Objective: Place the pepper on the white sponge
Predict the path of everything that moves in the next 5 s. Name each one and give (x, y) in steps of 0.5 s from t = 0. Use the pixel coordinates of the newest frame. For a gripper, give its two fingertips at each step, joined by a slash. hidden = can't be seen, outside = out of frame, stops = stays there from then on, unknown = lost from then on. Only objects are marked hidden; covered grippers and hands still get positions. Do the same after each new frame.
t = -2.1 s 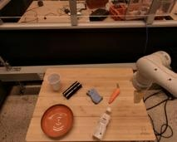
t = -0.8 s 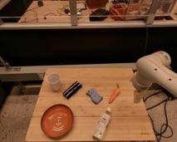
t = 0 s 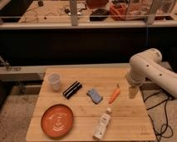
robot's right gripper: (131, 98)/(125, 79) (129, 97)/(123, 78) (127, 95)/(120, 77) (126, 94)/(118, 77) (125, 94)/(117, 77) (125, 93)/(115, 77) (124, 93)/(115, 77) (124, 93)/(114, 77) (124, 94)/(113, 78) (125, 95)/(113, 79) (125, 95)/(113, 80)

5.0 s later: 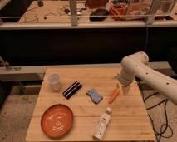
robot's right gripper: (125, 95)/(113, 80) (125, 96)/(113, 82) (125, 97)/(113, 82) (124, 98)/(113, 83) (123, 98)/(113, 84) (123, 99)/(112, 85) (122, 100)/(112, 86) (122, 101)/(111, 87) (121, 102)/(111, 89) (118, 101)/(112, 91) (112, 96)/(111, 94)

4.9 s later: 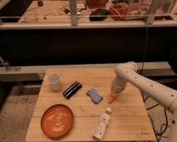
robot's right gripper: (114, 96)/(112, 94) (108, 95)/(107, 94) (104, 94)/(103, 93) (102, 94)/(100, 91) (107, 96)/(100, 88) (110, 98)/(100, 86) (110, 97)/(100, 86) (114, 99)/(103, 85) (115, 100)/(105, 85) (115, 101)/(106, 86) (116, 102)/(107, 87)

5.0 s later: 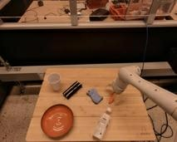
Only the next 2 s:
robot's right gripper: (116, 102)/(107, 87) (116, 103)/(108, 88) (115, 103)/(108, 88) (114, 101)/(109, 91) (112, 96)/(111, 94)

